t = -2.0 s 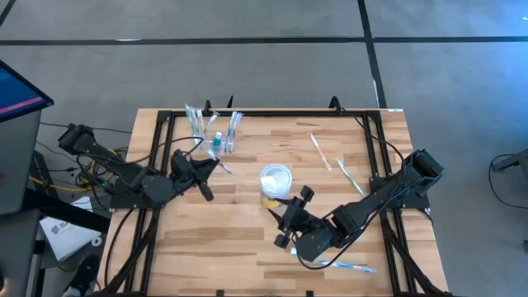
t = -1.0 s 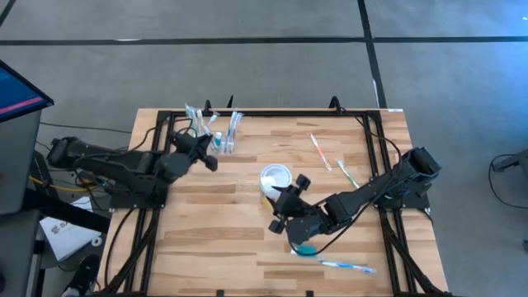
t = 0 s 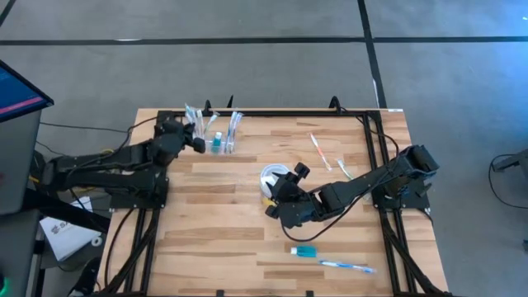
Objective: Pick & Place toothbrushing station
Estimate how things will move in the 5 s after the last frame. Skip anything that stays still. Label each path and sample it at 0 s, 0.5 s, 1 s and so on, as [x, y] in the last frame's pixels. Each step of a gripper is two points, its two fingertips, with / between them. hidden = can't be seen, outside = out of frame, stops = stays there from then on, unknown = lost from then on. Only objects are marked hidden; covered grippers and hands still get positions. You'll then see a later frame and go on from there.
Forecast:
robot's left gripper: [193, 123]/[193, 123] [192, 123]/[192, 123] [193, 126]/[193, 126] [193, 132]/[193, 132] [192, 132]/[195, 132] [190, 131]/[195, 132] [189, 128]/[198, 130] [187, 122]/[196, 124] [194, 124]/[202, 127] stops
robot's right gripper: [267, 181]/[273, 173] [267, 180]/[273, 172] [267, 180]/[273, 172] [267, 179]/[273, 172] [267, 179]/[273, 172] [267, 179]/[273, 172] [267, 179]/[272, 172] [267, 178]/[272, 171] [266, 182]/[271, 174] [264, 174]/[269, 167] [275, 166]/[281, 158]

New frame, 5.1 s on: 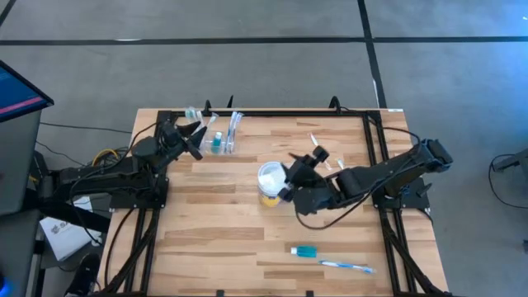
wrapped orange toothbrush: [321, 153] [321, 153] [321, 153] [321, 153] [321, 153] [321, 153] [321, 153] [320, 153] [318, 154] [314, 148] [310, 138]
robot's left gripper: [201, 122]/[206, 126] [214, 138]/[216, 144] [224, 153]/[226, 160] [227, 157]/[229, 165] [232, 161]/[234, 168] stops
robot's right gripper: [281, 164]/[288, 155] [303, 157]/[311, 149] [314, 161]/[321, 154] [322, 165]/[328, 159] [325, 163]/[331, 157] [327, 164]/[333, 159] [326, 171]/[332, 165] [326, 171]/[331, 166] [330, 169]/[330, 169] [329, 164]/[329, 163] [328, 151]/[328, 151]

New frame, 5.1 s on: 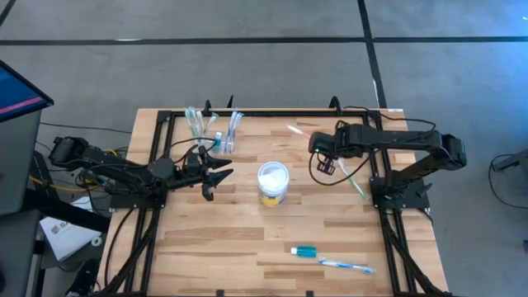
wrapped orange toothbrush: [309, 136] [300, 133] [287, 139] [273, 158] [263, 174] [259, 180] [258, 183] stops
robot's left gripper: [232, 162]/[233, 170] [232, 162]/[233, 169] [232, 162]/[233, 169] [234, 169]/[233, 174] [235, 177]/[233, 180] [238, 182]/[237, 184] [249, 186]/[248, 187] [259, 197]/[257, 198] stops
robot's right gripper: [328, 148]/[328, 148] [324, 138]/[324, 138] [313, 137]/[313, 137] [296, 150]/[296, 150] [285, 163]/[285, 163] [282, 165]/[282, 165] [281, 169]/[281, 169] stops

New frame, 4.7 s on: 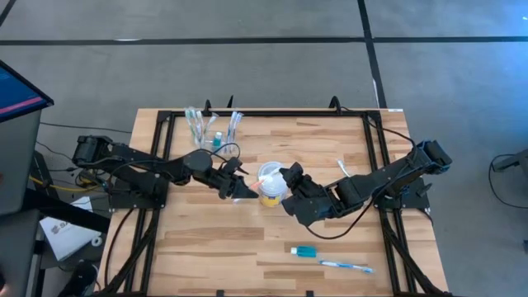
wrapped orange toothbrush: [257, 184] [257, 184] [257, 183] [256, 178] [252, 164] [247, 162] [246, 166] [245, 169] stops
robot's left gripper: [258, 197]/[258, 197] [258, 198]/[257, 198] [259, 195]/[259, 195] [261, 189]/[260, 189] [258, 174]/[258, 174] [254, 168]/[254, 168] [253, 173]/[253, 173] [252, 175]/[252, 176] stops
robot's right gripper: [281, 169]/[281, 169] [282, 168]/[281, 166] [285, 166]/[283, 161] [289, 163]/[288, 156] [293, 164]/[293, 155] [283, 178]/[283, 167] [272, 186]/[271, 174] [266, 177]/[265, 165] [264, 170]/[263, 159] [262, 164]/[261, 154] [259, 163]/[258, 156]

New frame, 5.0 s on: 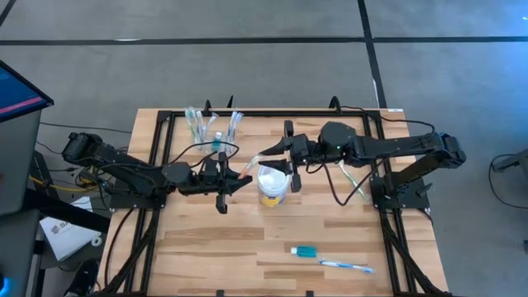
robot's left gripper: [252, 178]/[252, 179] [252, 178]/[252, 179] [249, 173]/[249, 177] [246, 164]/[245, 171] [251, 165]/[250, 173] [253, 168]/[252, 176] [258, 169]/[257, 177] [258, 171]/[257, 173] [258, 171]/[257, 172] [257, 168]/[257, 169] [250, 155]/[250, 155]

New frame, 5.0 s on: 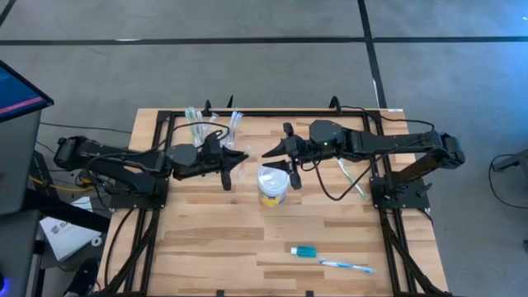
wrapped orange toothbrush: [244, 163] [234, 150] [229, 142] [226, 137] [223, 131] [224, 129] [223, 125] [227, 128] [227, 130] stops
robot's left gripper: [249, 154]/[249, 154] [236, 140]/[236, 141] [232, 130]/[233, 131] [228, 132]/[228, 132] [223, 125]/[224, 125] [225, 122]/[225, 122] [223, 119]/[223, 119] [227, 120]/[227, 120] [228, 122]/[228, 122] [224, 127]/[225, 127] [225, 128]/[226, 129]
robot's right gripper: [262, 165]/[262, 158] [264, 172]/[263, 165] [265, 182]/[264, 175] stops

